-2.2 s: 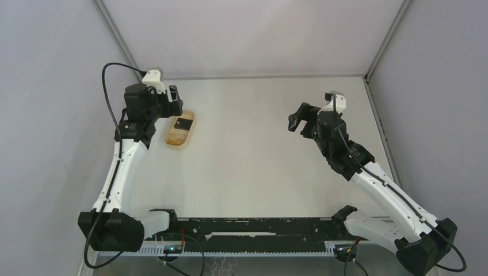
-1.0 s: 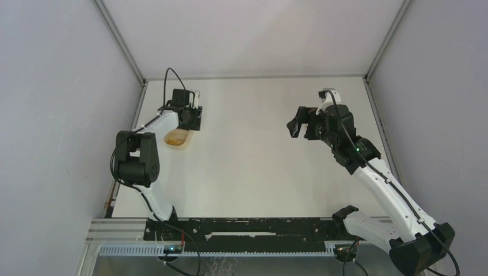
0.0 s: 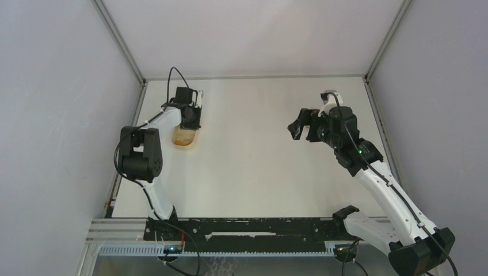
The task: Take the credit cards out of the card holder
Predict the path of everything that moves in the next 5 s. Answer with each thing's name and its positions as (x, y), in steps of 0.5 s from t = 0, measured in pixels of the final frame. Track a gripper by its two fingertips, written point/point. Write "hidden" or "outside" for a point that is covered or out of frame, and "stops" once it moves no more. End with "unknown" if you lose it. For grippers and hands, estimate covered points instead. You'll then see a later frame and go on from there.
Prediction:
yellow oval tray: (186, 128) (204, 125) (216, 123) stops
beige card holder: (316, 120) (316, 120) (316, 120) (316, 120) (317, 121) (316, 123) (314, 125) (314, 125) (307, 127) (290, 135) (275, 144)
robot's left gripper: (198, 128)/(198, 128) (217, 123)/(217, 123) (225, 122)/(227, 122) (222, 112)/(230, 115) (215, 93)/(225, 97) (226, 100)/(236, 104) (237, 133)/(246, 136) (232, 131)/(242, 134) (225, 126)/(244, 133) (221, 125)/(240, 131) (220, 131)/(239, 135)
robot's right gripper: (290, 126)/(310, 126) (294, 122)/(314, 123) (312, 111)/(330, 119) (315, 111)/(328, 116) (319, 117)/(325, 118) (318, 120)/(318, 120) (275, 139)/(275, 139) (311, 111)/(323, 115) (306, 124)/(318, 127) (286, 134)/(297, 134) (273, 144)/(283, 144)

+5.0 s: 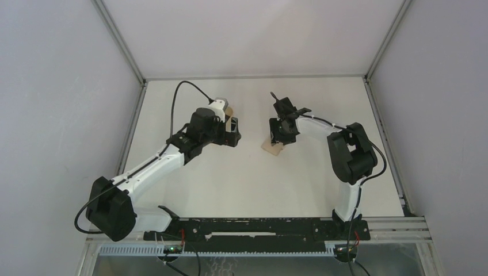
beige card holder: (274, 144) (273, 144) (271, 144) (270, 144) (270, 144) (270, 144) (270, 145) (270, 146) (268, 146) (265, 149) (264, 157)
robot's left gripper: (220, 131)/(239, 135) (224, 148)/(242, 149) (226, 155)/(245, 156) stops
robot's right gripper: (273, 144)/(283, 144) (259, 160)/(269, 157) (259, 164)/(262, 163) (260, 164)/(260, 164) (260, 156)/(260, 156) (265, 154)/(265, 154) (270, 141)/(278, 140) (267, 146)/(276, 145) (267, 146)/(267, 146) (264, 156)/(264, 156) (260, 158)/(260, 158)

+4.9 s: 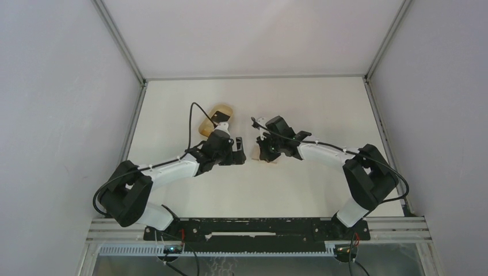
beige card holder: (265, 154) (263, 167) (265, 175) (270, 177) (273, 175) (278, 171) (281, 171) stops
robot's left gripper: (226, 158)/(245, 157) (225, 156)/(244, 156) (226, 151)/(245, 151) (229, 152)/(247, 153) (246, 159)/(262, 161) (251, 164)/(266, 166) (256, 168)/(271, 171) stops
robot's right gripper: (261, 158)/(261, 158) (260, 156)/(260, 156) (264, 167)/(264, 167) (278, 168)/(278, 168) (281, 161)/(281, 161) (285, 158)/(285, 158) (287, 159)/(287, 159) (284, 157)/(302, 154) (279, 166)/(299, 173) (284, 158)/(303, 166) (284, 161)/(300, 168)

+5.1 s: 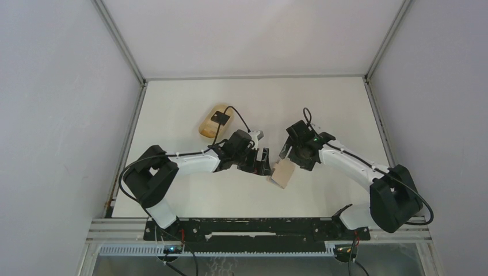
beige card holder: (283, 173) (281, 172) (280, 172) (280, 174) (279, 177) (278, 180) (278, 180) (278, 180) (278, 180) (278, 172) (271, 156)
robot's left gripper: (256, 169)/(271, 173) (258, 167)/(273, 171) (255, 167)/(270, 171) (245, 162)/(261, 165) (240, 163)/(256, 166) (236, 159)/(252, 161) (234, 157)/(250, 159) (219, 156)/(234, 153) (218, 157)/(234, 154) (221, 160)/(237, 157) (231, 161)/(246, 156)
robot's right gripper: (285, 157)/(301, 166) (282, 152)/(300, 161) (277, 154)/(295, 162) (275, 158)/(292, 164) (284, 162)/(284, 162) (272, 136)/(272, 136) (260, 147)/(279, 147) (263, 180)/(283, 174) (267, 191)/(285, 184) (276, 180)/(276, 180) (268, 149)/(268, 149)

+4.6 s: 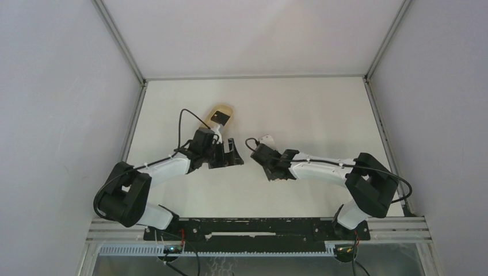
beige card holder: (278, 169) (268, 151) (263, 145) (263, 146) (263, 147) (265, 147) (268, 150) (269, 155) (267, 158) (265, 156) (262, 156)
robot's left gripper: (226, 164)/(242, 161) (234, 159)/(248, 153) (245, 155)/(256, 146) (253, 163)/(256, 153) (252, 157)/(253, 153) (253, 153)/(253, 153) (254, 150)/(254, 150) (250, 150)/(250, 150) (248, 153)/(248, 153) stops
robot's right gripper: (274, 172)/(274, 172) (269, 145)/(269, 145) (269, 149)/(269, 149) (269, 148)/(269, 148) (269, 148)/(269, 148) (269, 148)/(269, 148) (280, 152)/(280, 152) (279, 159)/(291, 163) (278, 162)/(290, 167) (281, 158)/(281, 158) (280, 157)/(280, 157)

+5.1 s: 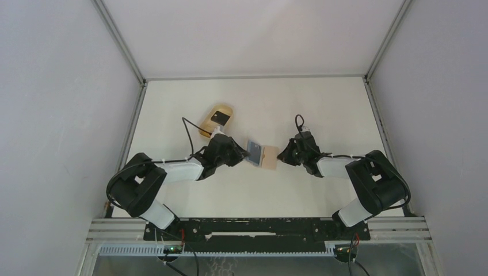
beige card holder: (262, 156) (260, 154) (259, 154) (259, 154) (257, 155) (266, 157) (271, 158) (273, 158) (274, 158) (270, 157) (267, 158)
robot's left gripper: (246, 155)/(248, 153) (241, 153)/(244, 150) (240, 147)/(241, 146) (241, 147)/(241, 147) (231, 158)/(240, 151) (240, 146)/(250, 140) (262, 150)/(270, 144) (270, 143)/(277, 138) (273, 146)/(273, 146) (269, 144)/(269, 144) (266, 145)/(266, 145)
robot's right gripper: (279, 157)/(279, 157) (277, 156)/(277, 156) (276, 156)/(276, 156) (276, 156)/(276, 156) (277, 157)/(277, 157) (276, 145)/(276, 145) (281, 151)/(281, 151) (282, 151)/(282, 151) (282, 151)/(282, 151) (270, 150)/(279, 148) (267, 155)/(277, 151)

